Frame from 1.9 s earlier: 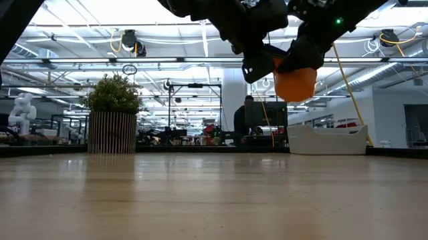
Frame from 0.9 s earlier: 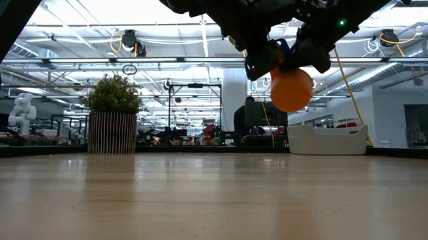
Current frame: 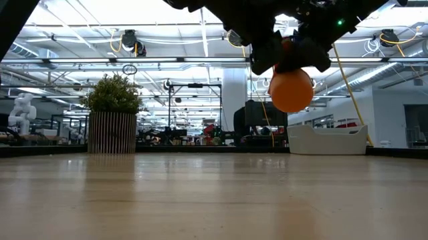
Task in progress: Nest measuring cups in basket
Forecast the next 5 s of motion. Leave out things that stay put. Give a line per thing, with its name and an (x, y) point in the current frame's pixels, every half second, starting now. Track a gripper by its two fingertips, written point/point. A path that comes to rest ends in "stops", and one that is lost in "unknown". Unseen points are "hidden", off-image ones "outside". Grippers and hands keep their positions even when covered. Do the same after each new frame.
orange measuring cup: (291, 85) (295, 82) (308, 86) (325, 99) (332, 112) (331, 124) (330, 132) (332, 135) stops
robot's left gripper: (282, 48)/(284, 54) (247, 27)/(257, 40) (209, 46)/(220, 56) (197, 63)/(206, 73) (198, 62)/(207, 71) (203, 56)/(211, 66) stops
robot's right gripper: (277, 74)/(278, 70) (283, 67)/(284, 64) (295, 70)/(296, 67) (315, 79)/(316, 75) (316, 95)/(317, 91) (317, 116)/(317, 112) (317, 124)/(316, 120) (320, 131)/(319, 125) (319, 135)/(319, 126) (315, 134)/(318, 123) (305, 113)/(311, 103)

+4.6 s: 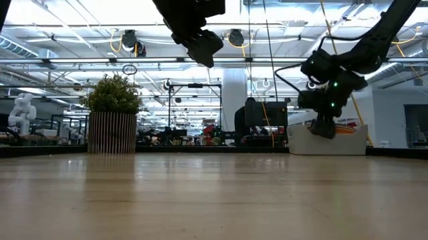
robot's left gripper: (202, 56)/(211, 66) (204, 55)/(215, 63) (205, 49)/(215, 57) (205, 53)/(216, 59) (216, 58)/(227, 60) (187, 42)/(187, 42) (153, 32)/(154, 32) (142, 28)/(141, 28) (139, 32)/(139, 31) (130, 39)/(130, 38) (114, 26)/(114, 26)
robot's right gripper: (315, 132)/(318, 121) (307, 114)/(313, 105) (305, 117)/(313, 111) (292, 117)/(298, 114) (289, 89)/(292, 90) (292, 65)/(292, 66) (297, 52)/(297, 52) (308, 50)/(308, 50) (325, 71)/(325, 71) (334, 82)/(334, 82) (336, 66)/(336, 66)

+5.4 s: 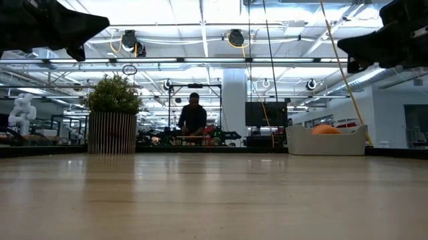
robot's left gripper: (108, 21)/(108, 21) (104, 22)/(104, 22) (94, 23)/(93, 23) (81, 22)/(80, 22) (88, 42)/(88, 42) (99, 52)/(99, 52) stops
robot's right gripper: (341, 47)/(341, 47) (344, 39)/(344, 39) (345, 43)/(345, 43) (344, 38)/(344, 38) (344, 42)/(344, 42) (344, 46)/(344, 46) (344, 48)/(344, 48) (345, 50)/(345, 50) (347, 60)/(347, 60) (374, 46)/(374, 46) (351, 57)/(351, 57)

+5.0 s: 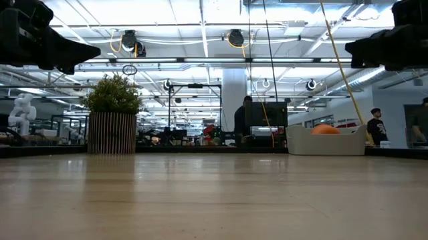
robot's right gripper: (351, 57)/(351, 57) (340, 65)/(340, 65) stops

